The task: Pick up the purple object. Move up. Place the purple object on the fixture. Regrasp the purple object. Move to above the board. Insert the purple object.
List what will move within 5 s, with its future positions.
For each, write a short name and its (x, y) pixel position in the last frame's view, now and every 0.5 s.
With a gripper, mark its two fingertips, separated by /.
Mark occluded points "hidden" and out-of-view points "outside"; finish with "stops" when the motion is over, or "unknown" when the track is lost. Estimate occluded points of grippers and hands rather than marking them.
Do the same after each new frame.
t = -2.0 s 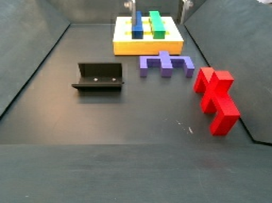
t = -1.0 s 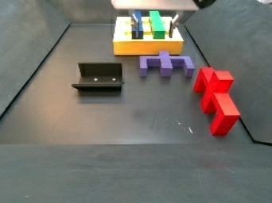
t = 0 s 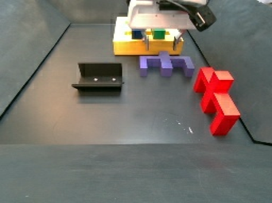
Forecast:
purple three-pronged block: (166, 64) (166, 64) (166, 64) (167, 64) (168, 64) (169, 65) (169, 65) (172, 54) (166, 48) (154, 38) (140, 37)
gripper: (147, 49)/(172, 49) (150, 55)/(175, 55) (153, 59)/(177, 59) (153, 59)/(177, 59) (159, 59)/(170, 59) (160, 60)/(171, 60) (160, 61)/(171, 61) (162, 50)/(174, 50) (157, 45)/(170, 45) (146, 32)/(159, 30) (133, 27)/(146, 26)

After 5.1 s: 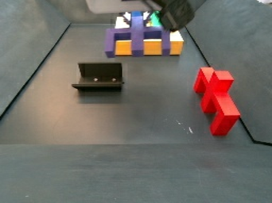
purple three-pronged block: (137, 37) (123, 41) (111, 49) (104, 59) (102, 62) (100, 65) (99, 67) stops
gripper: (130, 27)/(144, 27) (117, 29)/(131, 30) (105, 36)/(118, 36) (95, 50)/(108, 52) (89, 51)/(113, 54) (83, 44)/(114, 47) (80, 37)/(111, 39) (78, 38)/(110, 40) (81, 37)/(113, 39) (84, 45)/(116, 46) (83, 48)/(114, 49)

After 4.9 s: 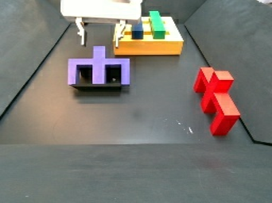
purple three-pronged block: (99, 67) (99, 67) (99, 67) (100, 66) (101, 66) (102, 64) (101, 65) (93, 23) hidden hidden hidden
gripper: (84, 46)/(115, 47) (81, 54)/(111, 54) (82, 56)/(112, 56) (90, 59)/(108, 59) (95, 58)/(108, 58) (96, 57)/(109, 57) (95, 57)/(109, 57) (86, 11)/(103, 11) outside outside outside

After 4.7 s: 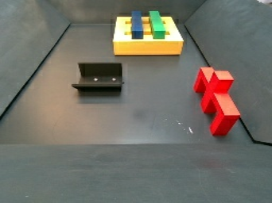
purple three-pronged block: hidden hidden hidden hidden (144, 0) (146, 2) (147, 3) (147, 4) (146, 4) (147, 6) (146, 9)
gripper: outside outside outside outside outside outside outside outside outside outside (141, 0)/(151, 0)

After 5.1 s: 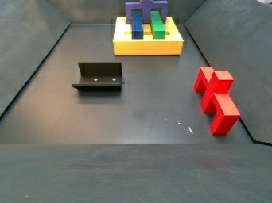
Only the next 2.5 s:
purple three-pronged block: (146, 10) (146, 11) (145, 11) (146, 11) (146, 13) (145, 16)
gripper: (141, 1)/(150, 0) (140, 1)/(150, 1) (139, 1)/(149, 1) (141, 3)/(151, 2) (140, 5)/(149, 5) (139, 9)/(149, 8)

